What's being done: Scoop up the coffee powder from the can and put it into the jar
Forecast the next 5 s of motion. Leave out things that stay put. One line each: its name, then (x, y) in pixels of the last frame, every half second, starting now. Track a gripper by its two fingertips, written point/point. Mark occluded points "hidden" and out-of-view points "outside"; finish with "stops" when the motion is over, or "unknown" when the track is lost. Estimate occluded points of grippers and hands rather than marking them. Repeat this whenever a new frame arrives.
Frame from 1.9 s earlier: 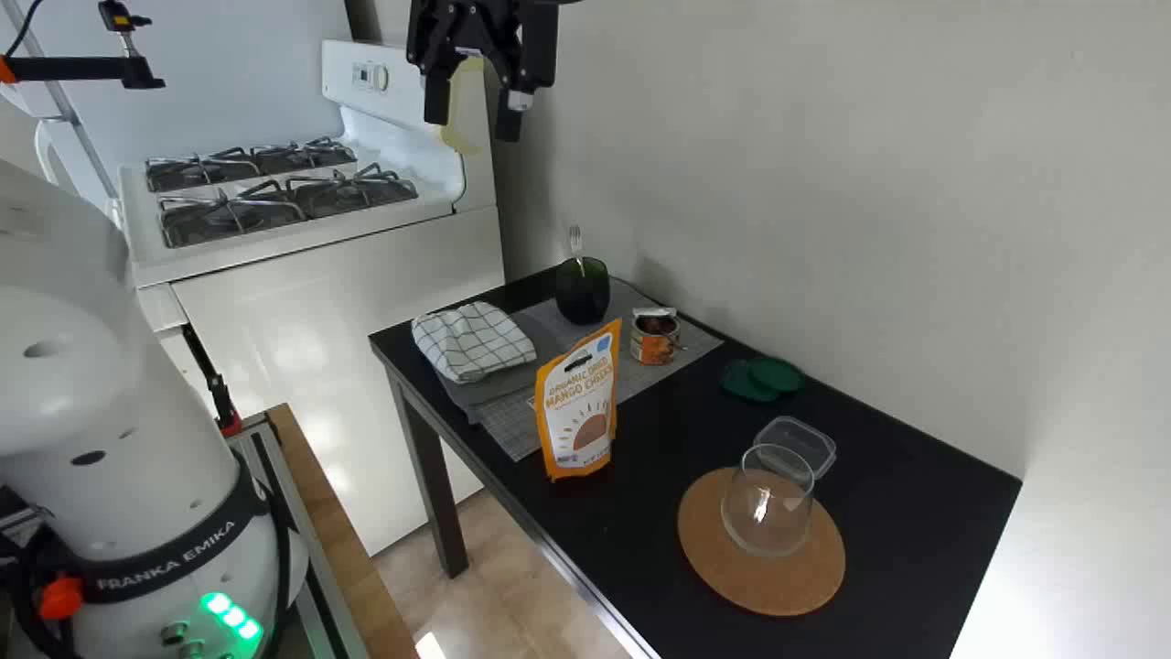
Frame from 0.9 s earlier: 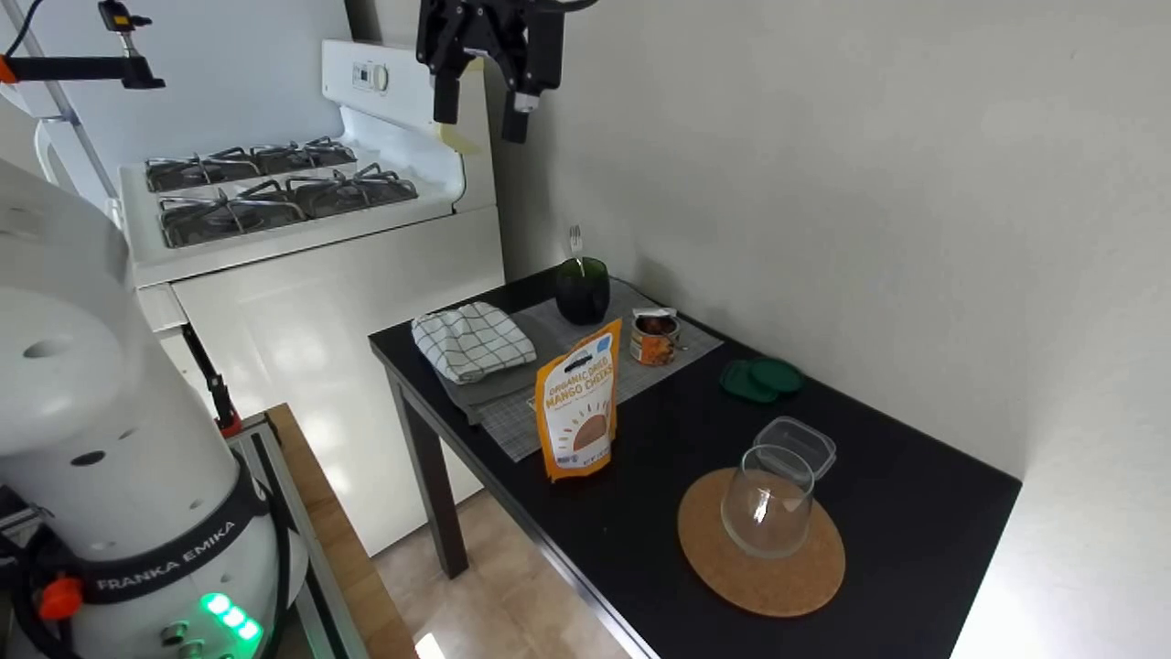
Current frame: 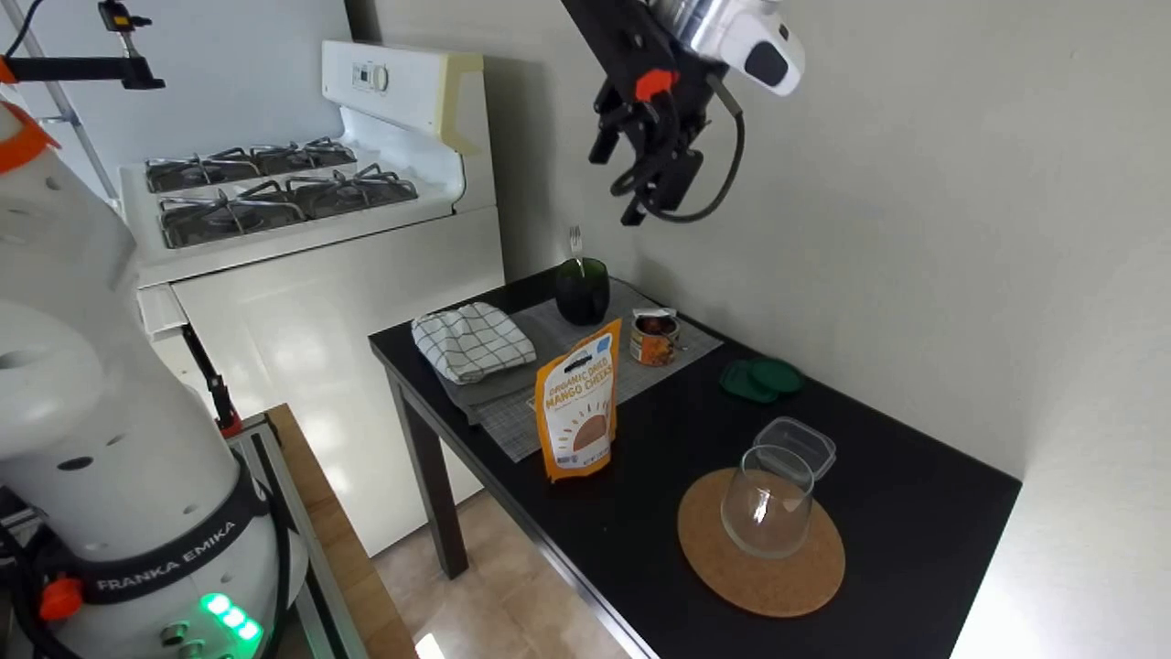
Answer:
gripper: (628, 221)/(597, 165) (651, 251)/(624, 194) (677, 269)/(653, 208) (660, 337)/(646, 275) (672, 367)/(659, 306) (681, 369)/(669, 310) (684, 375)/(672, 320) (679, 361)/(674, 338) (677, 350)/(676, 344) stops

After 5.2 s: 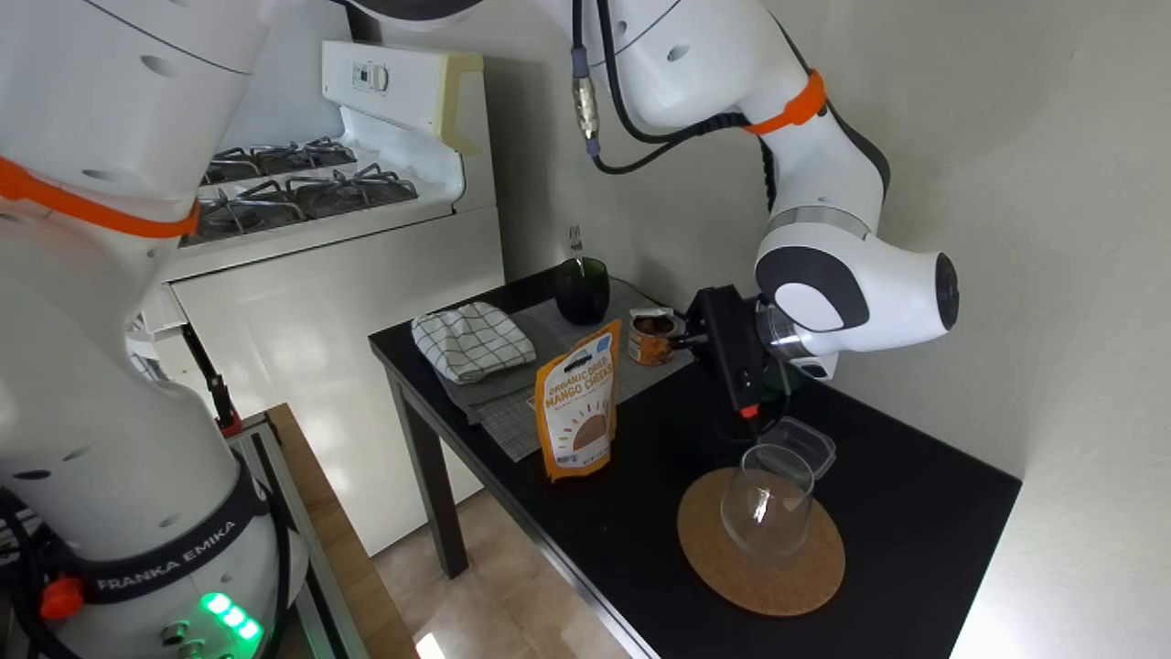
metal spoon: (666, 333) (666, 331) (666, 329) (666, 319) (677, 306) (666, 268) (669, 241) (694, 252) (719, 280) (734, 301) (766, 333)
gripper: (674, 346)/(673, 341) (673, 341)/(672, 336) (673, 339)/(672, 334) (673, 338)/(672, 332) (691, 330)/(690, 324) (674, 283)/(673, 278) (682, 257)/(681, 252) (710, 271)/(709, 265) (738, 315)/(738, 309) (741, 321)/(741, 314) (775, 362)/(775, 355)

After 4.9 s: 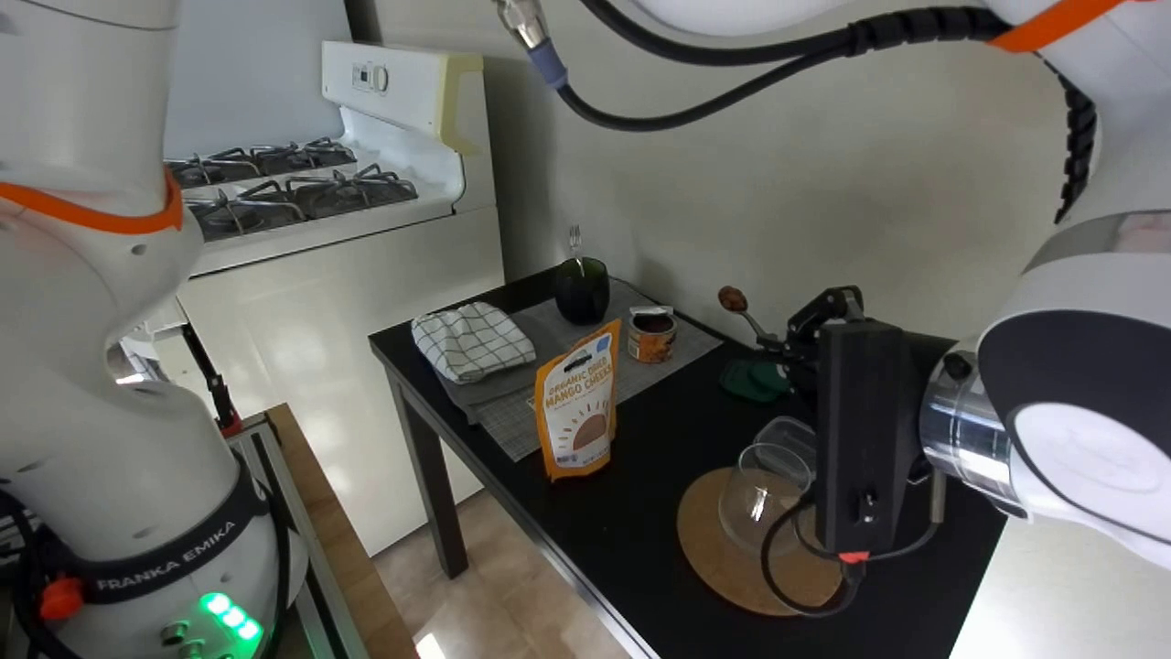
metal spoon: (752, 322) (801, 363) (829, 405) (829, 422) (825, 441) (822, 456) (828, 454) (830, 446) (826, 437) (828, 434) (823, 410)
gripper: (762, 349)/(762, 342) (807, 394)/(809, 387) (831, 431)/(833, 424) (832, 448)/(834, 441) (830, 463)/(832, 457) (822, 479)/(824, 472) (838, 468)/(840, 461) (850, 462)/(852, 455) (844, 441)/(845, 434) (854, 429)/(855, 422) (848, 415)/(848, 408)

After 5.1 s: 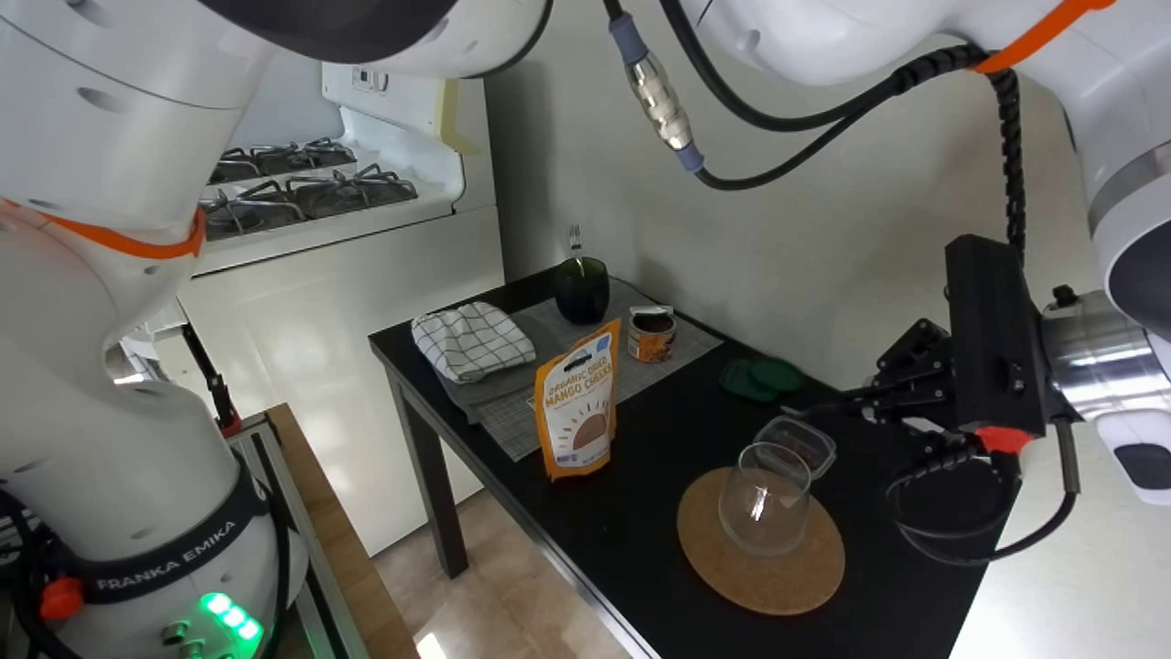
metal spoon: (822, 406) (801, 370) (768, 302) (721, 301) (695, 306) (661, 272) (634, 241) (605, 238) (594, 241) (591, 246) (597, 251)
gripper: (844, 412)/(844, 405) (827, 373)/(826, 366) (788, 300)/(786, 294) (734, 291)/(731, 287) (701, 294)/(698, 290) (673, 249)/(669, 247) (642, 223)/(638, 221) (616, 217)/(612, 216) (607, 221)/(603, 221) (605, 227)/(601, 227) (613, 237)/(609, 236)

